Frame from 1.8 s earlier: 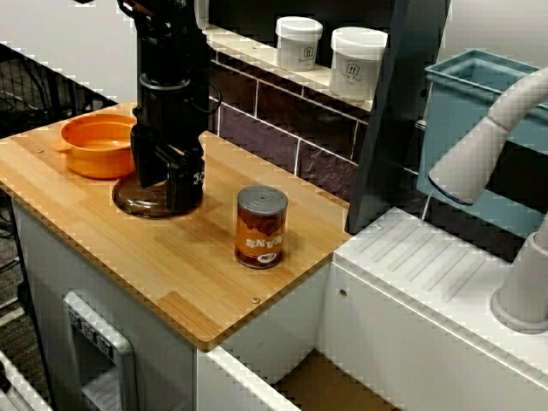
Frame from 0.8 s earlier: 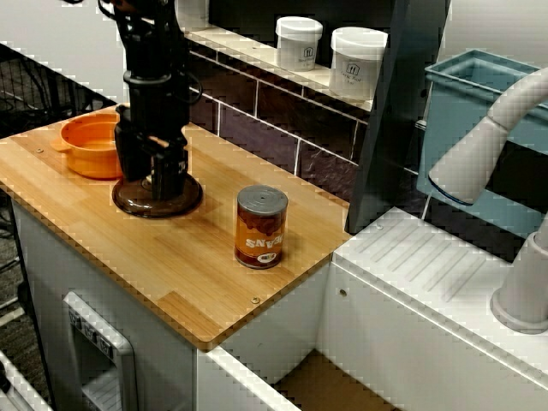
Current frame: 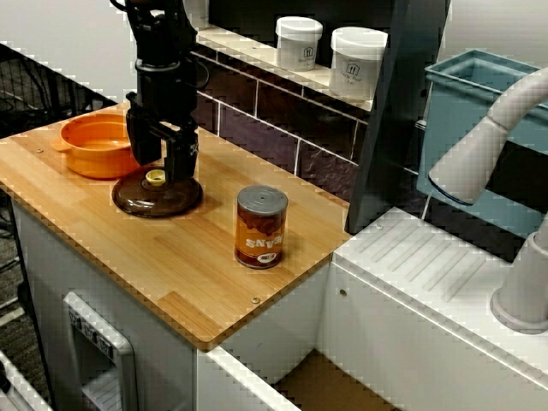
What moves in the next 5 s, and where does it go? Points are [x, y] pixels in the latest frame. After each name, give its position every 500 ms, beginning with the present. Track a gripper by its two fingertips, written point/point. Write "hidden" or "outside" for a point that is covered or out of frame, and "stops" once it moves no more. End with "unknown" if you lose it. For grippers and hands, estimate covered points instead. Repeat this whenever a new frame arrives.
orange pot: [104, 146] [104, 146] [104, 146] [104, 146] [104, 146] [106, 146] [110, 143] [115, 126] [116, 106] [115, 77] [128, 44]
black robot gripper: [146, 163]/[178, 181] [139, 151]/[172, 165] [122, 145]/[154, 159] [114, 147]/[145, 162] [113, 154]/[142, 172] [119, 156]/[137, 169] [127, 152]/[136, 159] [134, 136]/[143, 143] [137, 116]/[148, 122] [136, 85]/[147, 91] [149, 53]/[161, 59]

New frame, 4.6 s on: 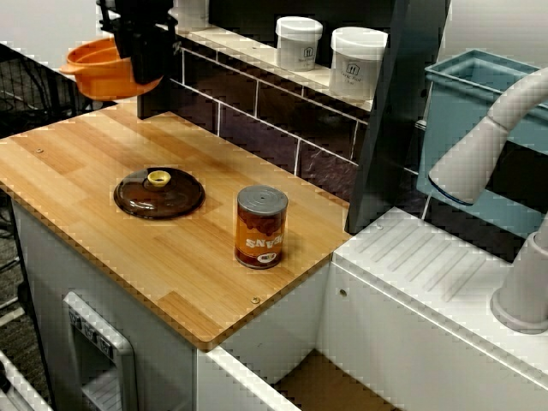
orange pot: [116, 69] [131, 38] [146, 14] [161, 5] [166, 7] [170, 12] [200, 41] [229, 80] [251, 116] [266, 158] [268, 170]
black robot gripper: [136, 77]/[147, 83] [152, 47]/[164, 53] [168, 25]/[180, 31] [182, 17]/[194, 24] [187, 18]/[199, 26] [192, 21]/[204, 28] [224, 56]/[236, 63] [255, 103]/[268, 112] [276, 144]/[289, 154] [289, 189]/[301, 199] [288, 201]/[301, 210]

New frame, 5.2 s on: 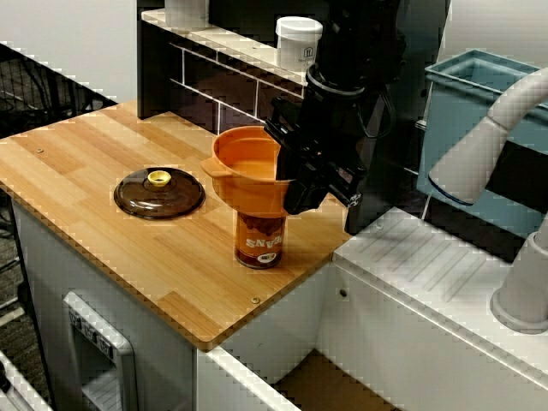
orange pot: [267, 171] [266, 168] [262, 171] [258, 179] [258, 181] [258, 181] [258, 181] [258, 181] [258, 181] [258, 179] [259, 172]
black robot gripper: [287, 202]/[299, 212] [284, 198]/[296, 207] [281, 200]/[293, 210] [272, 194]/[299, 223] [259, 168]/[299, 202] [238, 126]/[281, 153] [212, 113]/[254, 138] [212, 129]/[253, 155] [212, 145]/[252, 171] [212, 156]/[249, 181] [216, 149]/[234, 161]

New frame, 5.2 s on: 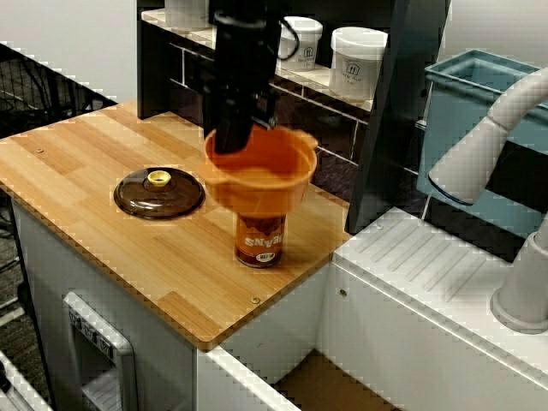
orange pot: [259, 169] [230, 102] [186, 76] [145, 54] [122, 77] [106, 104] [112, 130] [115, 140] stops
black robot gripper: [218, 146]/[229, 153] [190, 85]/[201, 90] [146, 63]/[157, 67] [104, 46]/[115, 49] [82, 69]/[93, 72] [67, 97]/[78, 100] [71, 122]/[85, 126] [81, 120]/[103, 125] [95, 99]/[128, 107] [113, 92]/[153, 103] [146, 128]/[180, 147]

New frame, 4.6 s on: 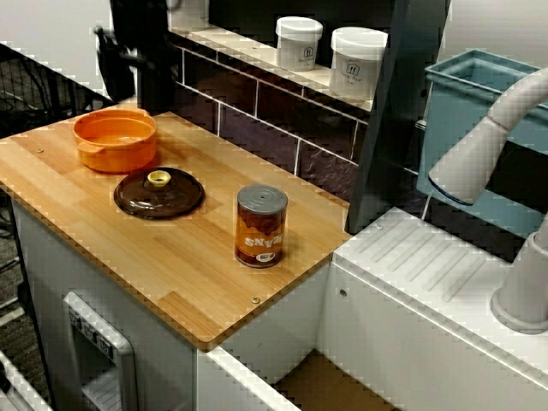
orange pot: [115, 140] [115, 140] [115, 140] [115, 140] [115, 140] [115, 140] [115, 140] [115, 140] [111, 138] [103, 134] [105, 134]
dark transparent lid with yellow knob: [159, 193] [159, 193] [159, 193] [159, 193] [159, 192] [159, 190] [155, 186] [149, 181] [140, 152] [124, 124] [127, 110]
black robot gripper: [120, 100]/[158, 113] [153, 135]/[186, 155] [152, 152]/[183, 174] [144, 170]/[175, 193] [138, 177]/[170, 201] [135, 172]/[167, 193] [132, 169]/[160, 186] [128, 168]/[151, 179] [119, 143]/[140, 150] [103, 116]/[122, 121] [107, 100]/[127, 104]

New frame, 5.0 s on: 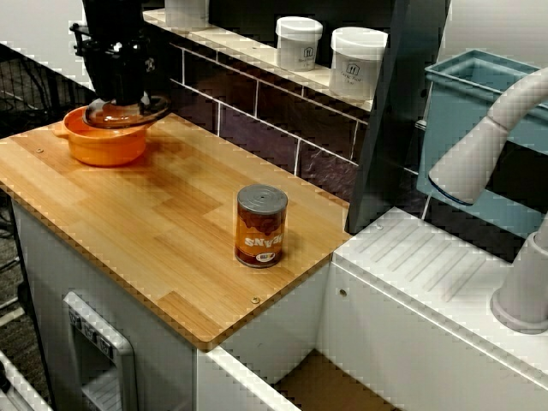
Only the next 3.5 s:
dark transparent lid with yellow knob: [127, 110] [121, 110] [115, 110] [109, 110] [104, 110] [100, 111] [101, 113] [102, 115]
black robot gripper: [107, 100]/[127, 104] [102, 101]/[121, 105] [96, 101]/[116, 105] [91, 102]/[111, 105] [85, 102]/[105, 106] [80, 103]/[102, 108] [79, 105]/[107, 111] [78, 107]/[113, 114]

